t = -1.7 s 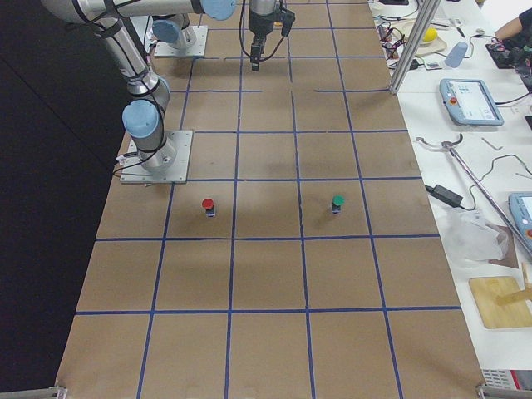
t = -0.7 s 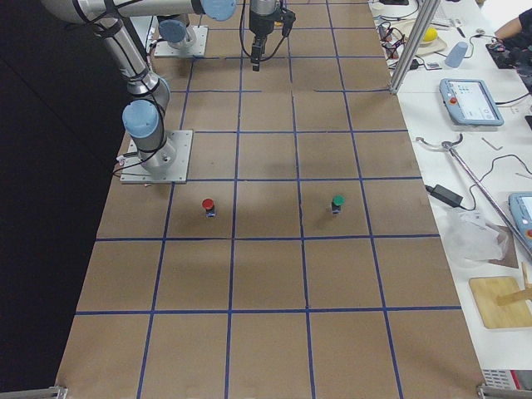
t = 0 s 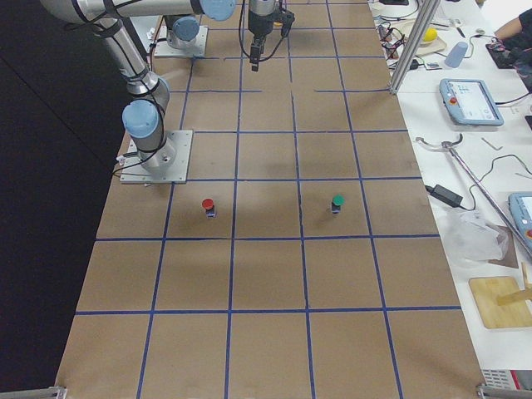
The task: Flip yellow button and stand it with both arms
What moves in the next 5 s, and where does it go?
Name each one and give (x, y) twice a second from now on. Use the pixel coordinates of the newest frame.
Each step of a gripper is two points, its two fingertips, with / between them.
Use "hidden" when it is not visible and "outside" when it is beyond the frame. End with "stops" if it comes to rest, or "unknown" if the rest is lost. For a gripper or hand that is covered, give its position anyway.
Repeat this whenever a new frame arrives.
black two-finger gripper: (254, 71)/(254, 67) (254, 70)/(254, 66) (254, 69)/(254, 65) (255, 66)/(254, 62) (258, 60)/(255, 55) (260, 53)/(255, 48) (265, 44)/(260, 39) (265, 40)/(261, 34) (265, 36)/(261, 30) (265, 33)/(262, 26) (265, 29)/(261, 23)

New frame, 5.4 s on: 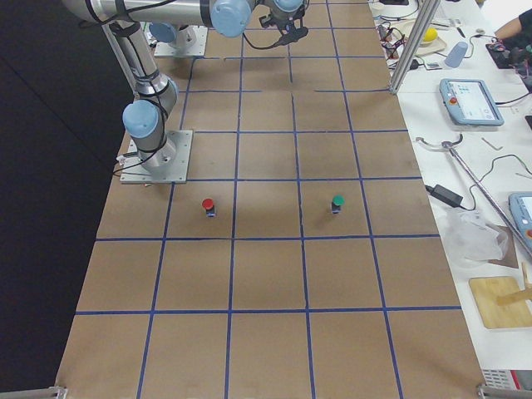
yellow push button: hidden hidden hidden hidden (274, 86) (274, 104) (273, 137) (272, 170) (274, 184) (277, 192) (275, 199)
black two-finger gripper: (264, 27)/(261, 21) (265, 29)/(262, 23) (266, 31)/(262, 25) (266, 48)/(264, 42) (267, 79)/(266, 74) (268, 111)/(268, 106) (270, 143)/(270, 138) (271, 176)/(271, 171) (273, 190)/(273, 185) (275, 198)/(275, 193) (273, 205)/(273, 200)

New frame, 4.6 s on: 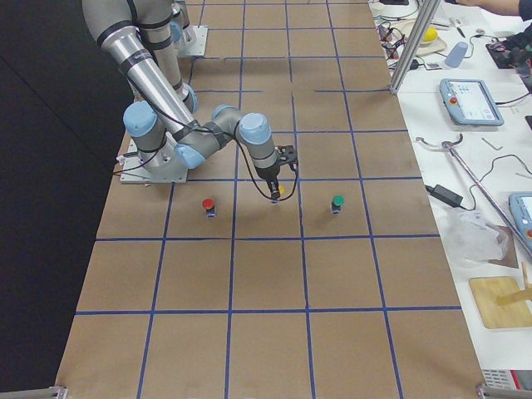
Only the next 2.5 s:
yellow push button: (278, 194) (275, 200) (272, 204) stops
black two-finger gripper: (275, 199)/(275, 195) (273, 206)/(273, 201) (270, 210)/(270, 205) (267, 200)/(267, 195) (265, 162)/(265, 157) (266, 101)/(266, 96)

